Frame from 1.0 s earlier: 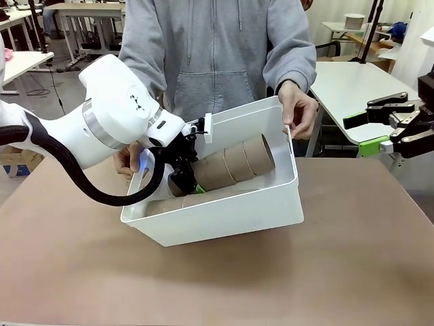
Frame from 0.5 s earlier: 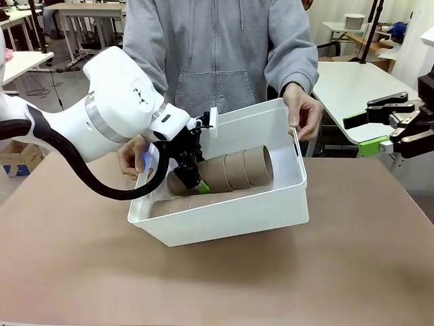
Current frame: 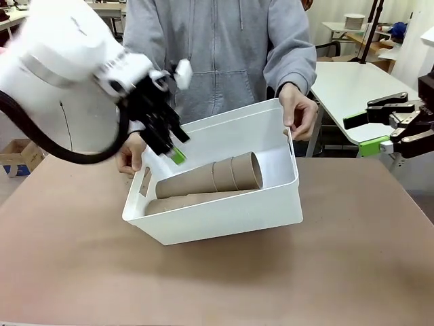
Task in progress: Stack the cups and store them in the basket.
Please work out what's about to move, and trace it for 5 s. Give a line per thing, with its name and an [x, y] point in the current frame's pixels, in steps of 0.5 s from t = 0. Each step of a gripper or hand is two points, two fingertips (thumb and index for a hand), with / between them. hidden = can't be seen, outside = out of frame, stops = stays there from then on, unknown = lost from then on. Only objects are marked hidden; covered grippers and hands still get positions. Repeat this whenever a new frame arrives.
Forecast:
white plastic basket: [215, 174] [218, 172] [217, 162] [215, 158] [216, 152] [221, 131] [219, 112] [234, 97] [262, 84] [291, 70] [320, 53]
stack of brown paper cups: [211, 178] [209, 175] [202, 161] [200, 157] [202, 151] [209, 129] [211, 106] [229, 91] [259, 78] [291, 64] hidden
stack of brown paper cups: [202, 206] [200, 199] [191, 179] [189, 176] hidden hidden hidden hidden hidden hidden hidden
hand on the left: [136, 169]/[133, 173] [137, 154]/[133, 159] [134, 123]/[130, 128] [132, 118]/[128, 123] [136, 112]/[131, 117] [148, 94]/[143, 100] [155, 80]/[152, 85] [180, 71]/[178, 77] [219, 65]/[218, 71] [263, 57]/[264, 64] [316, 44]/[316, 49]
hand on the right: [288, 125]/[294, 135] [298, 131]/[303, 140] [304, 130]/[308, 140] [302, 125]/[307, 135] [302, 119]/[307, 129] [297, 99]/[302, 108] [285, 82]/[290, 91] [283, 67]/[289, 74] [290, 50]/[298, 55] [300, 34]/[309, 37] [310, 22]/[319, 24]
robot's left gripper: [185, 163]/[191, 142] [103, 114]/[120, 100] [40, 125]/[64, 106] [51, 132]/[74, 111] stops

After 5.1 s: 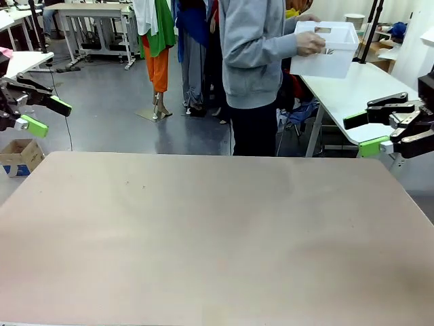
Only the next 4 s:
white plastic basket: [324, 50] [334, 48] [356, 53] [374, 73] [374, 81] stops
hand on the left: [324, 41]/[325, 46] [344, 40]/[345, 43] [371, 45]/[372, 48] [394, 66]/[395, 69] [393, 74]/[395, 77] [392, 76]/[394, 79] [371, 83]/[372, 88] [326, 102]/[325, 108] [281, 121]/[278, 128]
hand on the right: [311, 20]/[319, 21] [310, 21]/[318, 22] [329, 28]/[337, 29] outside outside outside outside outside outside

